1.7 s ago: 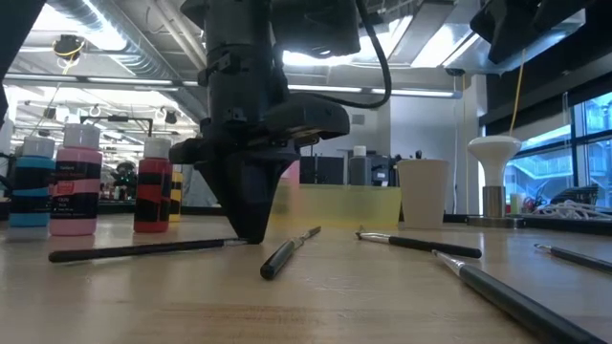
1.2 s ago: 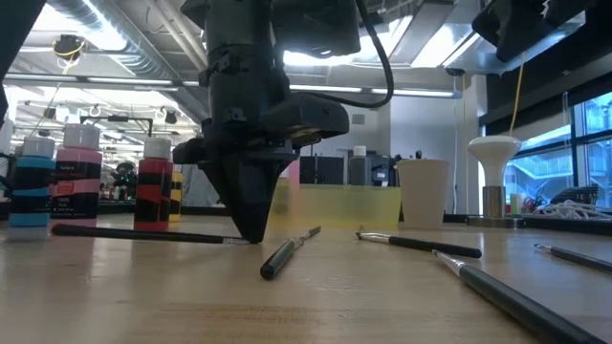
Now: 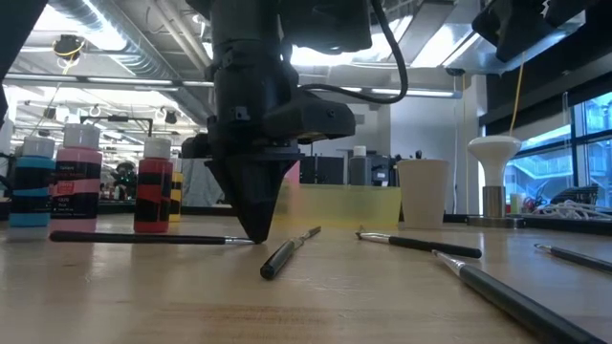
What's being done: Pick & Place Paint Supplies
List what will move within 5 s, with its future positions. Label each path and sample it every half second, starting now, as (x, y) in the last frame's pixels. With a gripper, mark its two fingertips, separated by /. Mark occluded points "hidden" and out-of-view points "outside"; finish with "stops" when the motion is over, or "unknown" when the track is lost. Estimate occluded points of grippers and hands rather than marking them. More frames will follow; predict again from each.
thin black paintbrush: (155, 239) (161, 233) (173, 226) (191, 216) (209, 207) (226, 201) (265, 192) (286, 187) (298, 184) (304, 183) (305, 183)
robot's left gripper: (257, 241)/(257, 241) (269, 204)/(269, 204) (268, 202)/(268, 202) (269, 201)/(269, 201) (293, 160)/(293, 160) (295, 154)/(296, 154) (327, 133)/(327, 133) (335, 125)/(335, 125) (340, 120)/(340, 120) stops
robot's right gripper: (552, 22)/(503, 58) (552, 22)/(503, 58) (494, 45)/(470, 72) (477, 27)/(454, 65) (462, 69)/(441, 96) (416, 93)/(408, 114) (371, 119)/(370, 137) (351, 136)/(357, 152) (323, 134)/(329, 152) (300, 144)/(310, 159) (302, 159)/(309, 167)

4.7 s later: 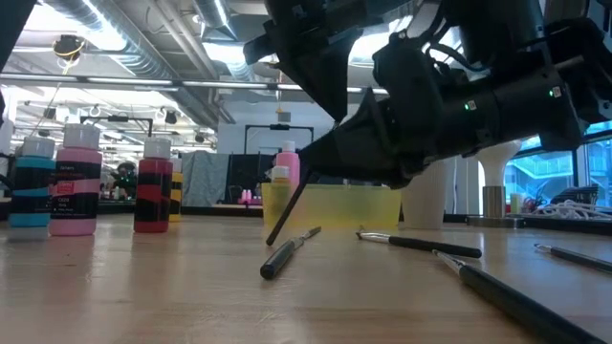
thin black paintbrush: (304, 183) (305, 183) (304, 181) (303, 178) (312, 173) (336, 160) (410, 113) (459, 61) (452, 66) (429, 96) (433, 130)
robot's left gripper: (340, 117)/(340, 117) (341, 116)/(341, 116) (342, 115)/(342, 115) (342, 115)/(342, 115) (340, 112)/(345, 112) (367, 31)/(380, 28) outside outside outside outside outside
robot's right gripper: (302, 158)/(311, 169) (301, 161)/(306, 168) (300, 163)/(302, 167) (301, 166)/(302, 167) (303, 171)/(304, 172) (330, 155)/(331, 155) (405, 104)/(405, 105) (454, 56)/(454, 56) (447, 63)/(448, 64) (424, 94)/(424, 95) (427, 142)/(428, 142)

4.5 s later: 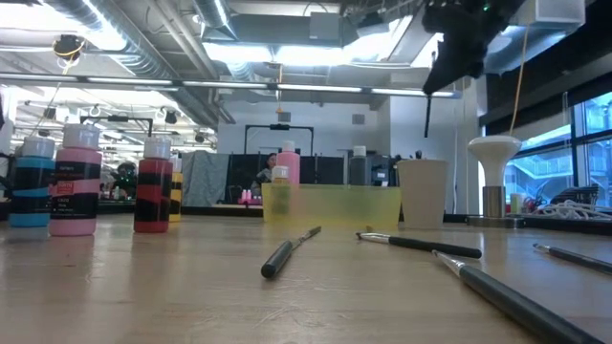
thin black paintbrush: (429, 96) (433, 130) (431, 173) (430, 185) stops
robot's left gripper: outside outside outside outside outside outside outside outside (175, 5)/outside outside outside
robot's right gripper: (424, 94)/(424, 95) (427, 142)/(428, 142) (424, 141)/(426, 142) (422, 139)/(427, 143) (420, 93)/(421, 102) (447, 59)/(437, 79) (440, 56)/(432, 76) (441, 39)/(428, 80) (444, 26)/(427, 73) (506, 11)/(479, 61) outside/(519, 3)

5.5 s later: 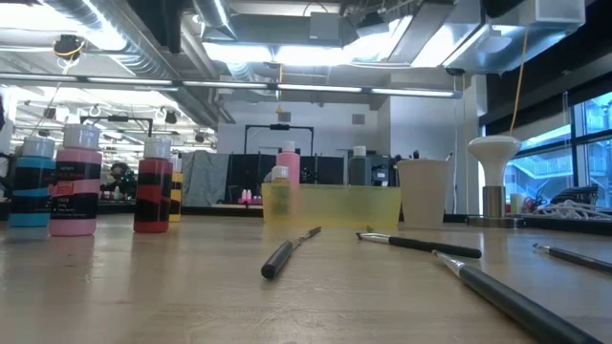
robot's left gripper: (175, 55)/(165, 48) (180, 93)/(177, 88) (165, 138)/(173, 132) (168, 152)/(176, 148) (174, 152)/(181, 149) (182, 152)/(189, 148) (184, 152)/(194, 148) (181, 152)/(193, 148) (170, 153)/(188, 148) (168, 161)/(187, 158) (166, 169)/(185, 167)
robot's right gripper: outside outside outside outside outside outside outside outside/(462, 3) stops

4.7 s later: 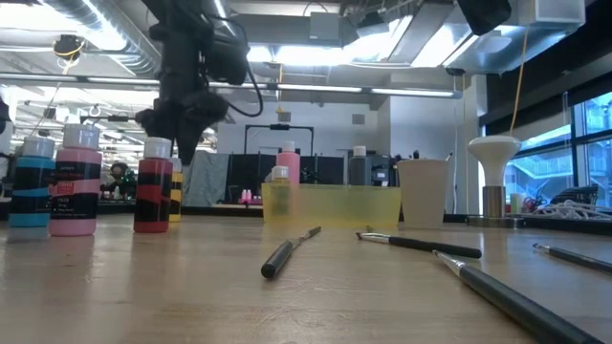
yellow paint bottle: (172, 191) (172, 191) (172, 191) (174, 191) (192, 160) (213, 121) (234, 82) (311, 65) (321, 65) (331, 65) (341, 65)
robot's left gripper: (166, 168)/(185, 166) (166, 169)/(184, 168) (163, 171)/(177, 171) (171, 174)/(184, 173) (172, 174)/(179, 173) (180, 139)/(187, 137) (230, 67)/(234, 60) (299, 48)/(303, 40) (325, 49)/(330, 39) stops
robot's right gripper: outside/(462, 4) outside/(463, 6) outside/(464, 8) outside/(464, 8) outside/(464, 8) outside/(456, 11) (363, 39)/(357, 64) (318, 38)/(328, 53) (328, 68)/(335, 81) (335, 83)/(338, 88) (336, 84)/(337, 87)

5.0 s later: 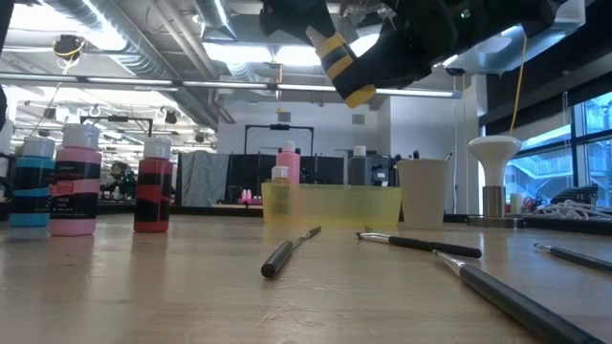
robot's left gripper: (326, 48)/(331, 37) (336, 32)/(341, 23) outside (274, 42)/(272, 41) (302, 10)/outside outside (326, 10)/outside (324, 32)/(323, 17) (327, 2)/outside outside outside
robot's right gripper: (336, 84)/(337, 87) (351, 77)/(352, 79) (369, 41)/(368, 46) outside outside outside outside outside outside outside outside

